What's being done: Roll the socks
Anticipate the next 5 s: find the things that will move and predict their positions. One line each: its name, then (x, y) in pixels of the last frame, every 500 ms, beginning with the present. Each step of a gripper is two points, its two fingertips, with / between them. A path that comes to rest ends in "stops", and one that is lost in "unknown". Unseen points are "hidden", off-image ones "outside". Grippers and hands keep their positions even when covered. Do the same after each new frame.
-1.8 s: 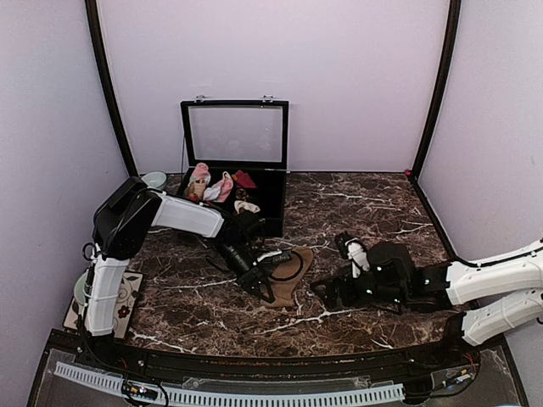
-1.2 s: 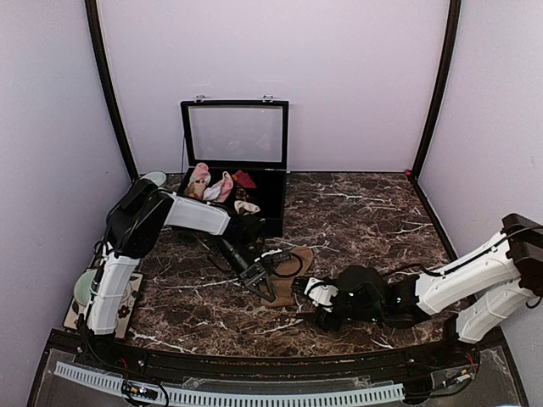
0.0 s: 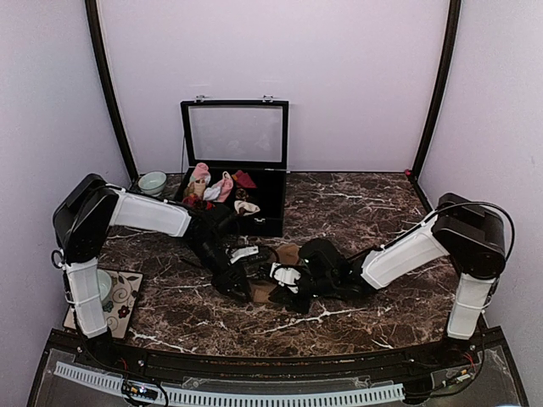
brown socks: (277, 273) (276, 273) (276, 273) (275, 271) (274, 270) (272, 277) (271, 280) stops
robot's left gripper: (249, 291)/(249, 300) (246, 281)/(244, 294) (265, 285)/(260, 302) (265, 289)/(264, 292) (263, 292)/(263, 295) (261, 299)/(261, 300) (260, 299)/(260, 299) (259, 299)/(259, 299) (247, 286)/(248, 292) (240, 261)/(239, 273) (256, 292)/(252, 304)
robot's right gripper: (272, 300)/(272, 299) (272, 297)/(272, 297) (274, 296)/(274, 296) (273, 293)/(276, 293) (301, 290)/(322, 281) (320, 274)/(342, 255) (278, 318)/(281, 294) (269, 303)/(269, 289) (268, 301)/(268, 299) (270, 303)/(271, 302) (273, 305)/(274, 305)

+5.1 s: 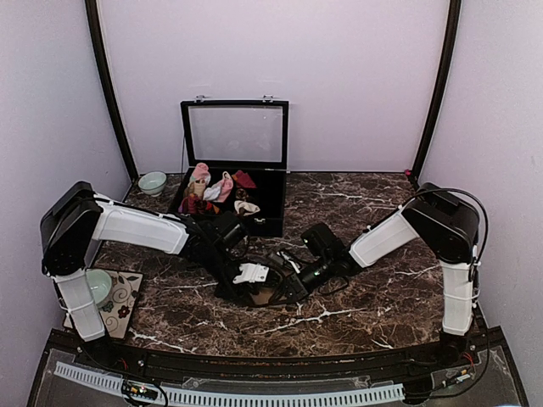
brown socks: (269, 282) (273, 282) (279, 286) (274, 293) (275, 293) (273, 292) (270, 290) (268, 288) (271, 285) (272, 285) (276, 283)
robot's left gripper: (257, 293)/(253, 305) (263, 296)/(262, 298) (259, 302)/(259, 304) (255, 312)/(255, 313) (260, 313)/(261, 313) (261, 312)/(261, 312) (245, 282)/(246, 289) (234, 242)/(240, 262) (255, 283)/(251, 299) (264, 290)/(261, 304) (267, 292)/(267, 294)
robot's right gripper: (273, 305)/(274, 305) (276, 306)/(279, 303) (293, 302)/(308, 286) (310, 289)/(332, 266) (290, 334)/(292, 312) (276, 314)/(276, 304) (277, 308)/(277, 307) (275, 304)/(275, 304) (276, 304)/(276, 303) (277, 304)/(278, 303) (281, 306)/(284, 301)

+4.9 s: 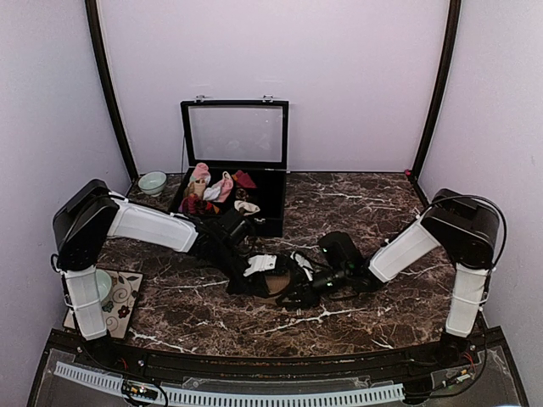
brown socks: (276, 283) (279, 284) (280, 282) (279, 282) (278, 281) (276, 281) (274, 281) (274, 280) (277, 279) (287, 280) (291, 286)
robot's left gripper: (267, 292)/(266, 295) (270, 292)/(269, 294) (272, 292)/(272, 293) (271, 292)/(271, 292) (269, 289)/(270, 290) (244, 269)/(245, 280) (259, 286)/(255, 303) (265, 284)/(261, 300) (269, 280)/(266, 293) (274, 283)/(272, 290) (279, 288)/(276, 294)
robot's right gripper: (280, 306)/(282, 301) (300, 310)/(313, 291) (306, 287)/(325, 258) (288, 307)/(289, 289) (280, 292)/(280, 288) (278, 293)/(279, 291) (275, 292)/(276, 292) (277, 294)/(278, 294) (278, 294)/(280, 293) (288, 295)/(297, 291) (338, 256)/(363, 251)

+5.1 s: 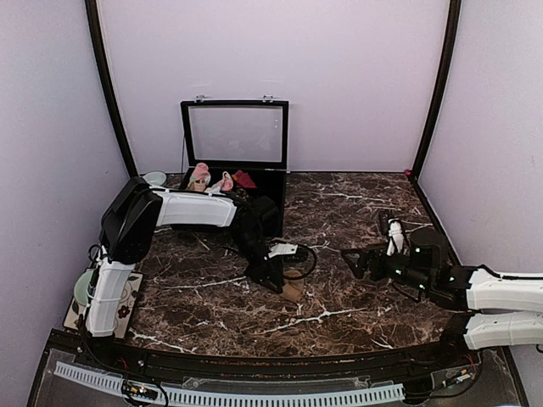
brown socks: (291, 287) (291, 289) (291, 289) (291, 289) (292, 289) (288, 289) (278, 287) (279, 286) (283, 287) (283, 287) hidden
robot's left gripper: (279, 290)/(277, 296) (279, 294)/(278, 297) (278, 295)/(278, 297) (278, 295)/(278, 298) (278, 295)/(278, 298) (275, 291)/(274, 296) (249, 283)/(248, 294) (269, 290)/(263, 306) (279, 286)/(271, 302) (274, 276)/(269, 292) (279, 296)/(273, 309)
robot's right gripper: (341, 254)/(365, 247) (303, 319)/(310, 291) (287, 316)/(287, 304) (284, 307)/(285, 294) (289, 303)/(290, 293) (287, 298)/(288, 295) (279, 295)/(279, 294) (287, 298)/(287, 297) stops

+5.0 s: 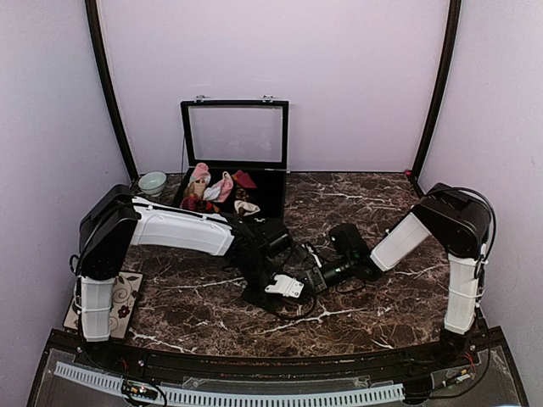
brown socks: hidden (290, 287) (291, 289) (293, 291) (292, 287) (291, 284) (289, 270) (286, 257) (281, 261) (278, 262) (275, 263)
robot's left gripper: (278, 298)/(272, 311) (279, 296)/(274, 307) (283, 287)/(277, 302) (283, 281)/(278, 297) (281, 286)/(280, 290) (279, 288)/(278, 291) (283, 273)/(283, 275) (280, 259)/(279, 259) (276, 263)/(274, 263) (276, 260)/(274, 260) (277, 240)/(276, 240)
robot's right gripper: (291, 297)/(291, 297) (291, 298)/(292, 298) (291, 298)/(292, 298) (291, 297)/(292, 297) (292, 292)/(297, 292) (314, 289)/(328, 283) (334, 265)/(347, 256) (293, 262)/(299, 235) (285, 260)/(287, 242) (280, 253)/(280, 248) (279, 241)/(279, 240)

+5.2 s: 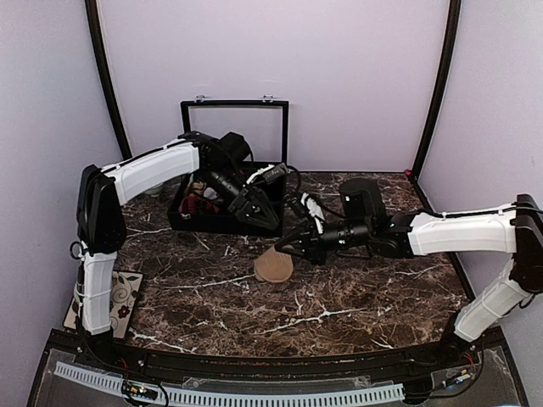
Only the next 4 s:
brown socks: (274, 265) (275, 261) (275, 254) (275, 250) (273, 246) (266, 241) (260, 235) (262, 211) (272, 188)
robot's left gripper: (278, 223)/(275, 227) (268, 223)/(265, 239) (277, 232)/(276, 249) (274, 240)/(274, 255) (272, 238)/(275, 257) (271, 247)/(271, 250) (267, 241)/(267, 243) (262, 231)/(263, 245) (188, 204)/(197, 216)
robot's right gripper: (276, 247)/(276, 246) (285, 249)/(285, 249) (283, 238)/(284, 238) (282, 234)/(283, 234) (279, 233)/(280, 233) (274, 233)/(278, 232) (264, 228)/(267, 224) (268, 221)/(268, 221) (276, 168)/(277, 168)

